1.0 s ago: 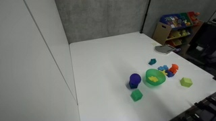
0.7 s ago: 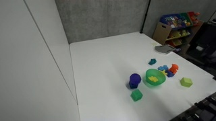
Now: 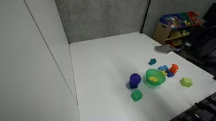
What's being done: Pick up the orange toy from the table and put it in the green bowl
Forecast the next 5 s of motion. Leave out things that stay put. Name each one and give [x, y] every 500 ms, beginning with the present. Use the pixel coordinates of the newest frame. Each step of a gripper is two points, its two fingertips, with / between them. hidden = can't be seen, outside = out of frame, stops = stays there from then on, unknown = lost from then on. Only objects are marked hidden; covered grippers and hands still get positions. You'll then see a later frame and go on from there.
orange toy: [173, 69] [173, 69] [173, 69] [173, 69] [173, 69] [173, 69] [173, 69] [173, 69] [174, 69] [173, 67] [166, 62]
gripper: [199, 49]/[187, 52] [192, 45]/[179, 48] [192, 47]/[180, 49] [192, 52]/[180, 54] [192, 59]/[180, 60] [188, 64]/[177, 66] [183, 65]/[173, 66] [182, 64]/[172, 66] [182, 66]/[174, 68] [178, 65]/[175, 66] [171, 60]/[169, 61]

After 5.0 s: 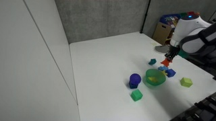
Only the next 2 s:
orange toy: [166, 62] [159, 67] [155, 76] [154, 79] [154, 79]
gripper: [171, 60]/[169, 61] [165, 63]/[162, 65] [167, 62]/[160, 66] [173, 52]/[163, 57] [181, 43]/[169, 47]

